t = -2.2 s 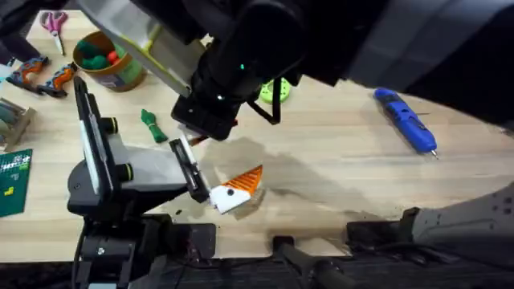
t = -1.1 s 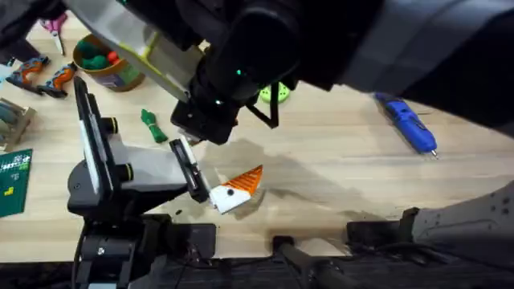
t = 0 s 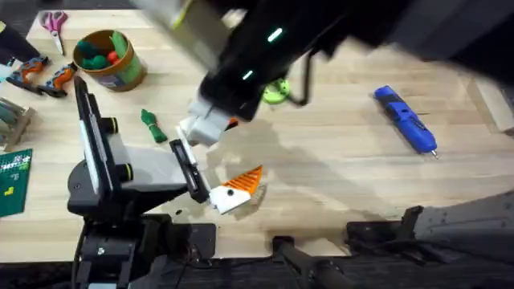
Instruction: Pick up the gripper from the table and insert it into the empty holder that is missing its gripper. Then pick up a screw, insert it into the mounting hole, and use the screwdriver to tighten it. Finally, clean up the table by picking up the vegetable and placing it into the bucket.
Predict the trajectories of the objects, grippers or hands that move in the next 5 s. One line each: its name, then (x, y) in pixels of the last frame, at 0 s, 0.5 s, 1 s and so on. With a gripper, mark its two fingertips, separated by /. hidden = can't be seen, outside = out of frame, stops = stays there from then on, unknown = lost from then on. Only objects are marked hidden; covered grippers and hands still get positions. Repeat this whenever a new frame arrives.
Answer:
blue electric screwdriver: (406, 120) (406, 120) (406, 120) (406, 120) (406, 120) (406, 120) (406, 120) (406, 120) (405, 121) (405, 118) (434, 55)
left gripper: (238, 121)/(263, 165) (243, 131)/(257, 155) (249, 141)/(251, 144) stops
right gripper: (200, 141)/(191, 127) (270, 109)/(264, 97) (341, 76)/(337, 67) (362, 92)/(358, 81) (383, 108)/(378, 95) (378, 114)/(379, 94) (372, 120)/(380, 93) (372, 121)/(381, 92) (383, 109)/(392, 95) (384, 104)/(394, 91) (412, 37)/(421, 21)

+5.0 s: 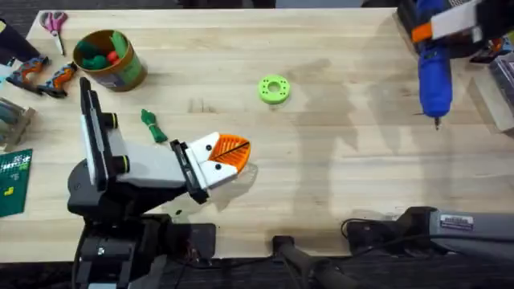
blue electric screwdriver: (434, 55) (443, 57) (380, 48) (300, 37) (230, 53) (186, 63) (167, 67) (168, 72) stops
right gripper: (412, 37)/(421, 21) (427, 22)/(434, 3) (366, 13)/(372, 0) (286, 6)/(292, 0) (208, 32)/(214, 5) (167, 66)/(173, 27) (144, 68)/(153, 27) (146, 72)/(154, 32) stops

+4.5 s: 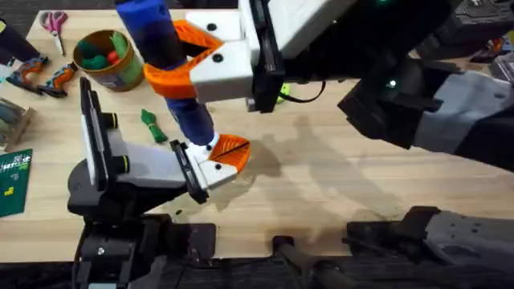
right gripper: (144, 70)/(153, 33) (144, 71)/(153, 34) (142, 69)/(151, 32) (143, 70)/(153, 33) (145, 67)/(155, 31) (145, 65)/(155, 29) (146, 68)/(156, 33) (146, 67)/(156, 32) (146, 67)/(156, 32) (145, 69)/(154, 34) (144, 60)/(154, 28)

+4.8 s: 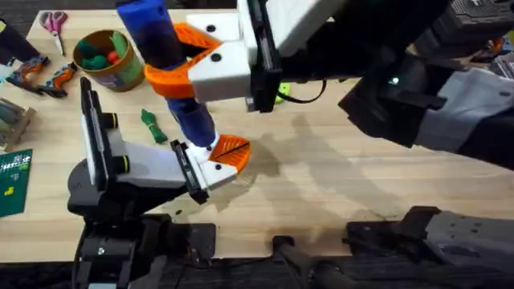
blue electric screwdriver: (167, 73) (177, 60) (188, 46) (269, 37) (313, 39) (320, 46) (327, 54) (330, 57) stops
small black screw: (209, 148) (209, 148) (209, 148) (209, 148) (209, 148) (209, 148) (209, 148) (201, 139) (188, 124) hidden hidden
left gripper: (249, 140)/(251, 144) (249, 140)/(251, 144) (249, 140)/(251, 144) (249, 140)/(251, 144) (249, 140)/(251, 144) (249, 140)/(251, 144) (249, 140)/(251, 144) (240, 131)/(251, 142) (225, 115)/(252, 139) (207, 106)/(227, 127) (186, 99)/(199, 117)
right gripper: (144, 71)/(153, 35) (145, 43)/(155, 19) (146, 15)/(157, 3) (235, 19)/(247, 5) (286, 35)/(296, 13) (298, 55)/(303, 20) (310, 74)/(310, 28) (316, 72)/(313, 34) (318, 55)/(314, 38) (320, 61)/(316, 49) (322, 70)/(319, 58)

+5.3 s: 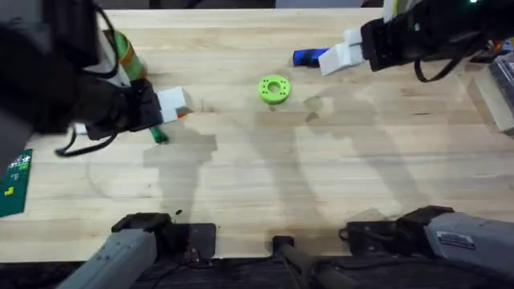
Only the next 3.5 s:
green toy vegetable: (153, 126) (153, 126) (153, 126) (132, 98) (106, 64) (98, 51) (103, 53) (105, 55)
left gripper: (172, 95)/(186, 115) (172, 105)/(163, 122) (172, 115)/(140, 129) (147, 89)/(117, 99) (117, 53)/(95, 60) (107, 41)/(83, 48) (110, 44)/(77, 54) (112, 47)/(74, 58)
right gripper: (323, 74)/(320, 62) (353, 69)/(351, 58) (383, 64)/(382, 54) (389, 62)/(389, 53) stops

